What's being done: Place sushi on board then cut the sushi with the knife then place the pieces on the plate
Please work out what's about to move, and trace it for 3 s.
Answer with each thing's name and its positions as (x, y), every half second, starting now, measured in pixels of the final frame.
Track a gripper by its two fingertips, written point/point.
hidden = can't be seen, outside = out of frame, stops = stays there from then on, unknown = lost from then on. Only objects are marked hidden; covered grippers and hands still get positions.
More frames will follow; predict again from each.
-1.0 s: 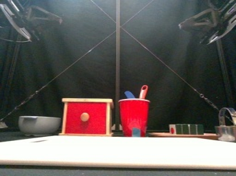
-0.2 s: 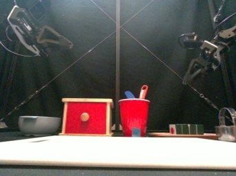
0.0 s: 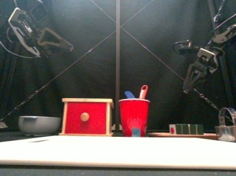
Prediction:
green toy sushi roll: (186, 129) (186, 129) (186, 129) (186, 129) (185, 130) (183, 112) (182, 102)
left gripper: (73, 48)/(71, 50) (73, 50)/(72, 52) (74, 52)/(72, 54) (73, 53)/(71, 56) stops
right gripper: (185, 91)/(185, 92) (187, 107)/(184, 107) (190, 122)/(183, 121) (192, 133)/(187, 132) (191, 133)/(187, 132) (184, 114)/(184, 113) (180, 103)/(182, 103)

